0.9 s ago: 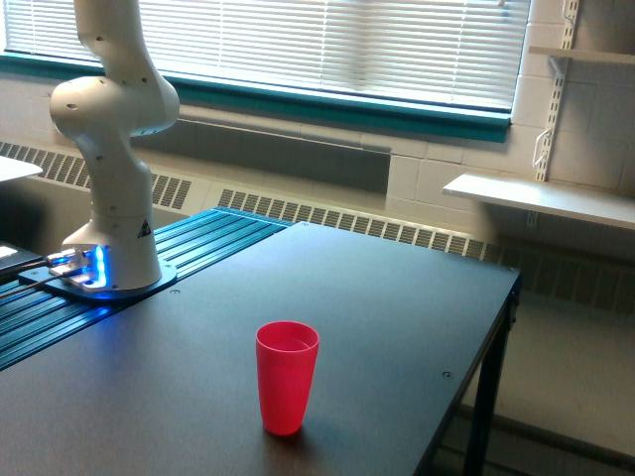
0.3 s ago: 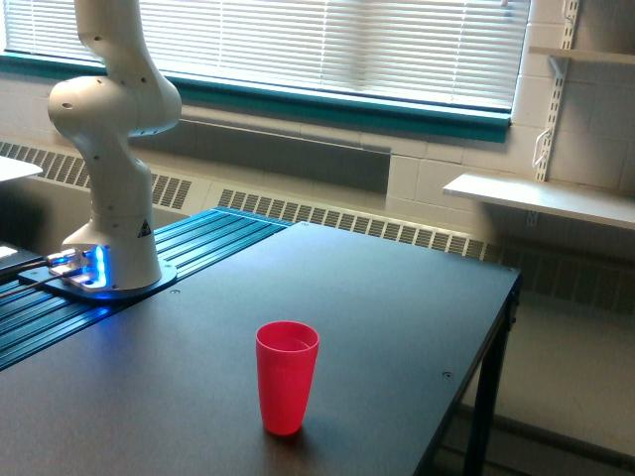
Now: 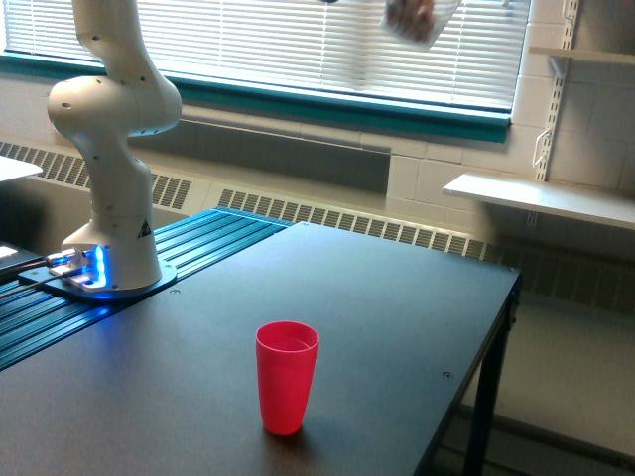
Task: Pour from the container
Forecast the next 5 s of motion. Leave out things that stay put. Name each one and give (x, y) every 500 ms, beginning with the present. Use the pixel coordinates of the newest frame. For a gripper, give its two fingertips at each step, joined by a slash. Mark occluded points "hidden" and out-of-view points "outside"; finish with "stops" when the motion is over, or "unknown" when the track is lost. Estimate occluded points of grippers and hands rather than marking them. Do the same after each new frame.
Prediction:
clear plastic cup: (425, 3) (382, 61) (344, 111) (308, 166) (279, 218) (264, 240) (270, 255) (297, 265) (310, 262) (301, 258) (294, 264)
wrapped peppermint candy: (413, 18) (367, 88) (326, 138) (293, 185) (269, 229) (256, 246) (262, 259) (287, 269) (300, 265) (293, 260) (289, 264)
wrapped peppermint candy: (407, 16) (361, 85) (321, 134) (287, 180) (264, 222) (250, 237) (256, 247) (282, 254) (296, 251) (289, 245) (285, 252)
wrapped peppermint candy: (417, 20) (371, 86) (330, 135) (297, 181) (276, 223) (265, 239) (270, 248) (295, 255) (308, 252) (302, 248) (299, 253)
wrapped peppermint candy: (415, 12) (369, 82) (328, 133) (295, 182) (273, 227) (260, 245) (267, 258) (292, 269) (304, 266) (297, 262) (294, 266)
wrapped peppermint candy: (405, 26) (359, 94) (318, 142) (285, 183) (264, 217) (253, 228) (260, 235) (286, 245) (300, 242) (295, 239) (292, 245)
gripper: outside (372, 75)/(378, 75) (340, 100)/(345, 99) (296, 176)/(302, 175) (271, 224)/(277, 223) (255, 240)/(261, 240) (266, 244)/(272, 243) (294, 256)/(300, 256) (309, 252)/(314, 251) (297, 246)/(303, 245) (291, 250)/(297, 250)

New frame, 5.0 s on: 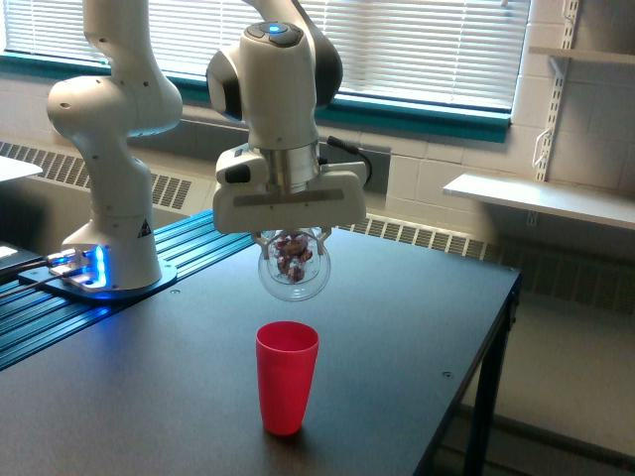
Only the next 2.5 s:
clear plastic cup: (294, 264) (283, 268) (273, 271) (273, 273) (282, 271) (286, 273)
wrapped peppermint candy: (289, 264) (274, 283) (251, 342) (193, 425) (176, 443) (175, 443)
wrapped peppermint candy: (285, 252) (277, 268) (257, 300) (206, 433) (190, 468) (188, 470)
wrapped peppermint candy: (299, 253) (288, 269) (274, 299) (238, 427) (229, 457) (229, 457)
wrapped peppermint candy: (294, 266) (286, 282) (259, 338) (142, 442) hidden hidden
wrapped peppermint candy: (292, 245) (285, 253) (276, 268) (273, 283) (280, 291) hidden
gripper: (291, 250)/(297, 250) (283, 253)/(289, 253) (273, 255)/(279, 255) (274, 258)/(280, 258) (280, 257)/(286, 257) (287, 256)/(293, 256)

